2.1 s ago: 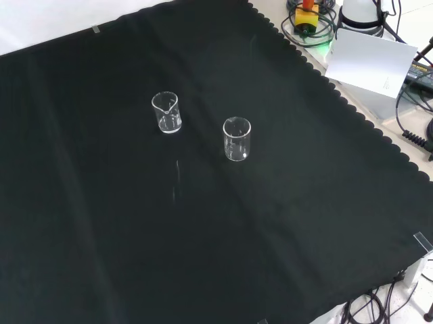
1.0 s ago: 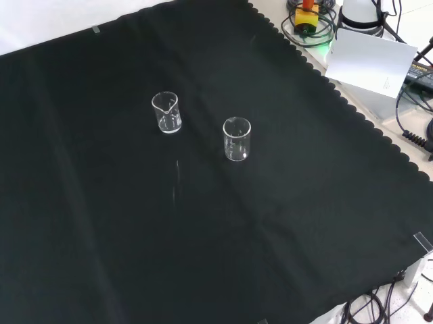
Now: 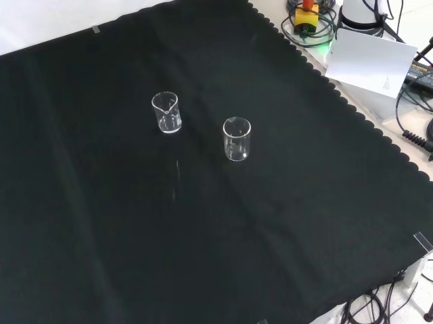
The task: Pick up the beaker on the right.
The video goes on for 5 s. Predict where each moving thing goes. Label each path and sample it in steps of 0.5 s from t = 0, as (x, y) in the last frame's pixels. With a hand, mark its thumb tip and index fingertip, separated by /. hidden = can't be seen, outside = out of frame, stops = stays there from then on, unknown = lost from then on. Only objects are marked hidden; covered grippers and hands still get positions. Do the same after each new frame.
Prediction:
five-fingered robot hand: outside outside outside (186, 24)/(140, 20) (183, 45)/(136, 43) (181, 57)/(134, 58) (180, 63)/(134, 66) (180, 69)/(133, 75) (183, 77)/(136, 84) (184, 84)/(137, 91) (184, 91)/(137, 99)

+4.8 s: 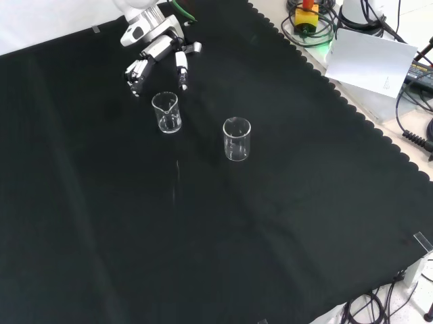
clear glass beaker: (167, 112) (167, 112) (167, 112) (167, 112) (167, 112) (167, 112) (167, 112) (167, 112) (166, 112) (169, 113) (167, 103)
five-fingered robot hand: (183, 89)/(137, 96) (184, 95)/(139, 104) (186, 101)/(143, 111) (185, 103)/(143, 113) (185, 106)/(143, 116) (185, 107)/(145, 117) (185, 108)/(146, 119) (184, 111)/(147, 121) (183, 113)/(149, 123) (186, 113)/(154, 121) (186, 103)/(152, 110)

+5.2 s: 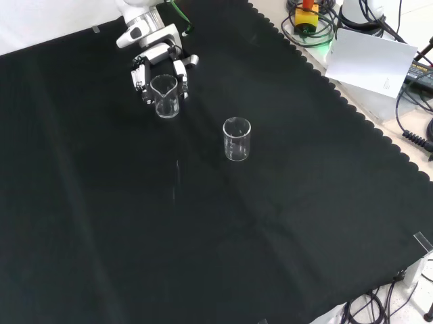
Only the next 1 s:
clear glass beaker: (165, 96) (168, 84) (180, 72)
five-fingered robot hand: (185, 97)/(149, 103) (189, 84)/(152, 92) (200, 72)/(164, 80)

